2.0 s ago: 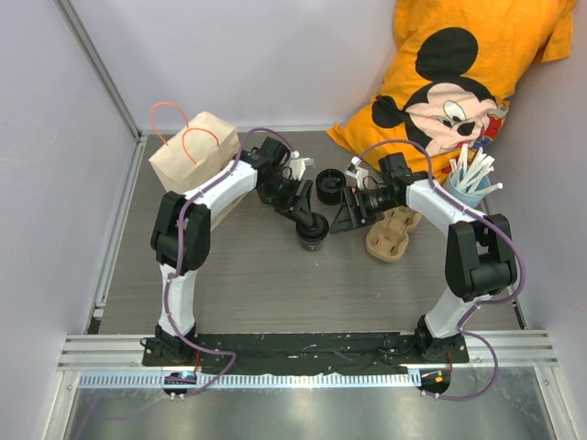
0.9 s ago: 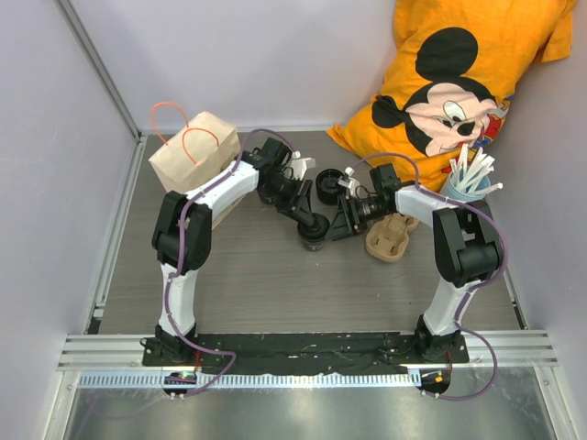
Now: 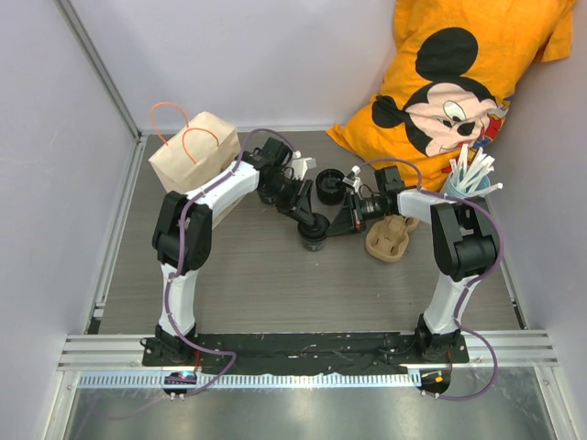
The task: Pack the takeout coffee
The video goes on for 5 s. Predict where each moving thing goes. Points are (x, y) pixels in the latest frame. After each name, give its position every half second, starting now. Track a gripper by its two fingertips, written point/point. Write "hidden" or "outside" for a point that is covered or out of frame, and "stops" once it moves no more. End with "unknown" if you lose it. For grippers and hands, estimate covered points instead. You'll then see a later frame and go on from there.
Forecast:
robot's right gripper: (327, 233)/(328, 234) (327, 234)/(329, 235) (326, 235)/(329, 236) (326, 234)/(332, 234) (326, 231)/(335, 230) (325, 236)/(338, 228) (325, 240)/(343, 224) (315, 239)/(331, 217) (316, 240)/(331, 218) stops

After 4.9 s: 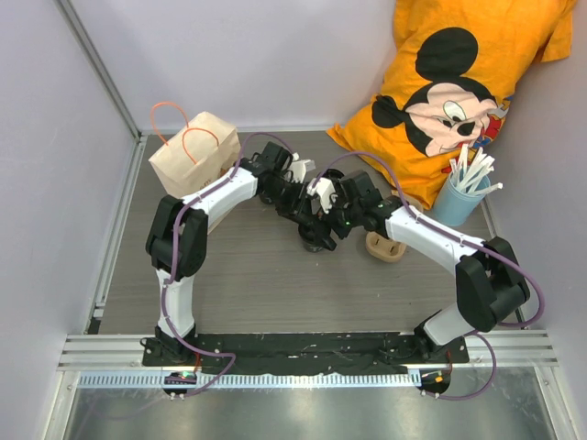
robot's right gripper: (315, 243)/(328, 221) (311, 238)/(323, 217) (312, 238)/(323, 218) (313, 238)/(322, 219) (312, 239)/(322, 220) (312, 238)/(322, 219) (313, 240)/(324, 219) (313, 245)/(325, 220) (318, 246)/(330, 221) (321, 234)/(335, 211) (325, 230)/(339, 208)

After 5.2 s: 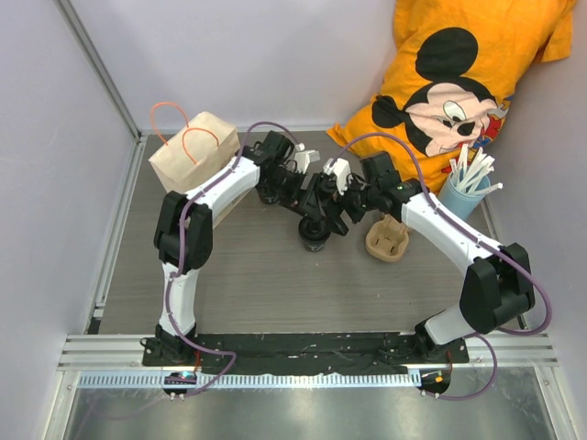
robot's left gripper: (305, 214)/(320, 217) (306, 204)/(320, 210) (303, 205)/(315, 216) (292, 210)/(301, 229) (259, 200)/(270, 228) (187, 199)/(216, 214) (170, 195)/(200, 200) (168, 193)/(197, 197) (168, 194)/(196, 197) (168, 195)/(196, 197) (162, 194)/(191, 195)
robot's right gripper: (326, 228)/(340, 206) (335, 207)/(350, 184) (335, 227)/(346, 206) (338, 217)/(347, 198) (329, 205)/(334, 189) (315, 213)/(316, 198) (318, 218)/(318, 204) (314, 220)/(314, 206) (315, 220)/(315, 208) (315, 215)/(315, 215) (316, 215)/(316, 215)

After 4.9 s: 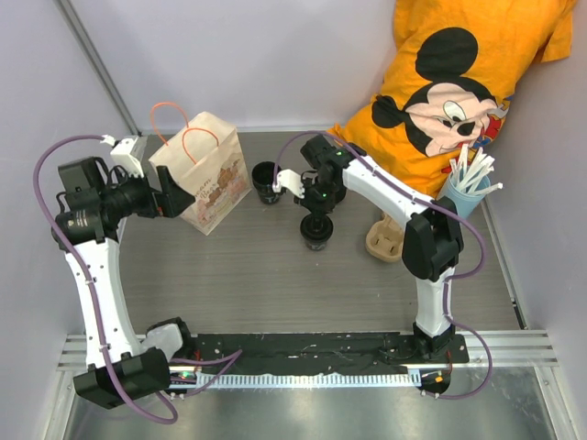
black lidded coffee cup: (316, 232) (314, 224) (311, 208) (308, 204) (305, 202) (304, 200) (303, 192) (301, 181) (299, 167) (301, 153) (300, 162)
paper bag with orange handles: (201, 172) (201, 172) (201, 172) (201, 172) (201, 172) (201, 172) (200, 174) (206, 186) (220, 209) (243, 225) (276, 222)
robot's left gripper: (165, 194)/(194, 196) (140, 178)/(172, 177) (131, 140)/(159, 142) (138, 133)/(161, 135) (153, 135)/(176, 139) (167, 141)/(177, 143) (173, 145)/(173, 145) (177, 158)/(178, 158) (194, 182)/(194, 182) (221, 194)/(221, 194) (255, 188)/(256, 188)
robot's right gripper: (316, 215)/(316, 215) (316, 207)/(316, 207) (318, 193)/(318, 193) (315, 187)/(315, 187) (315, 184)/(315, 184) (316, 183)/(316, 183) (316, 180)/(316, 179) (314, 162)/(314, 162) (315, 149)/(315, 149) (325, 136)/(325, 136) (322, 147)/(322, 147)

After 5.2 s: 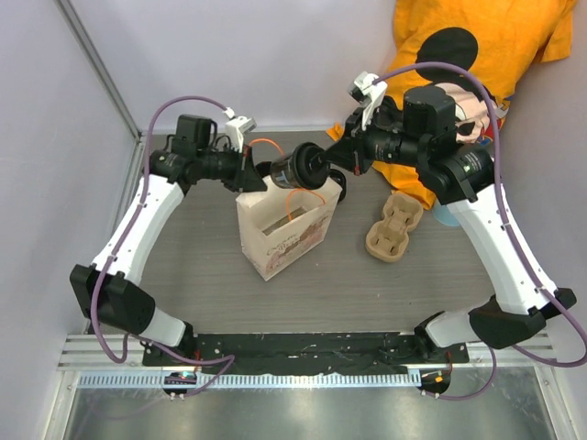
black lidded coffee cup: (299, 168) (299, 171) (300, 175) (299, 175) (299, 171) (305, 169) (302, 162) (294, 170) (289, 186) (284, 200) (283, 210)
robot's left gripper: (266, 187)/(267, 187) (276, 185)/(277, 185) (269, 178)/(285, 183) (262, 161)/(284, 171) (259, 158)/(282, 170) (257, 156)/(281, 168) (255, 135)/(280, 149) (242, 136)/(269, 151) (248, 140)/(273, 154) (258, 147)/(270, 154) (265, 152)/(268, 153)
robot's right gripper: (323, 154)/(323, 153) (326, 160)/(327, 160) (319, 161)/(319, 161) (319, 157)/(319, 157) (318, 156)/(318, 156) (329, 154)/(329, 153) (323, 144)/(323, 144) (305, 159)/(305, 159) (305, 174)/(305, 174) (297, 185)/(297, 185) (297, 197)/(298, 197)

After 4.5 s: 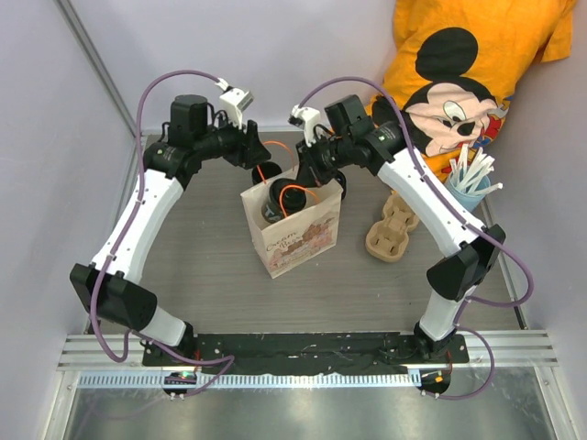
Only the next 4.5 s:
black lidded coffee cup: (284, 201) (283, 210) (283, 219) (279, 227) (277, 230) (277, 231) (276, 233) (275, 235) (275, 237) (274, 240)
robot's left gripper: (258, 147)/(270, 154) (265, 152)/(268, 153) (262, 152)/(262, 152) (260, 154)/(261, 154) (257, 158)/(258, 158) stops
robot's right gripper: (297, 185)/(297, 185) (297, 197)/(298, 197) (294, 208)/(294, 208) (293, 213)/(293, 213) (292, 216)/(292, 216) (289, 219)/(290, 219) (288, 222)/(288, 222) (288, 222)/(288, 222) (288, 223)/(288, 223) (286, 230)/(286, 230)

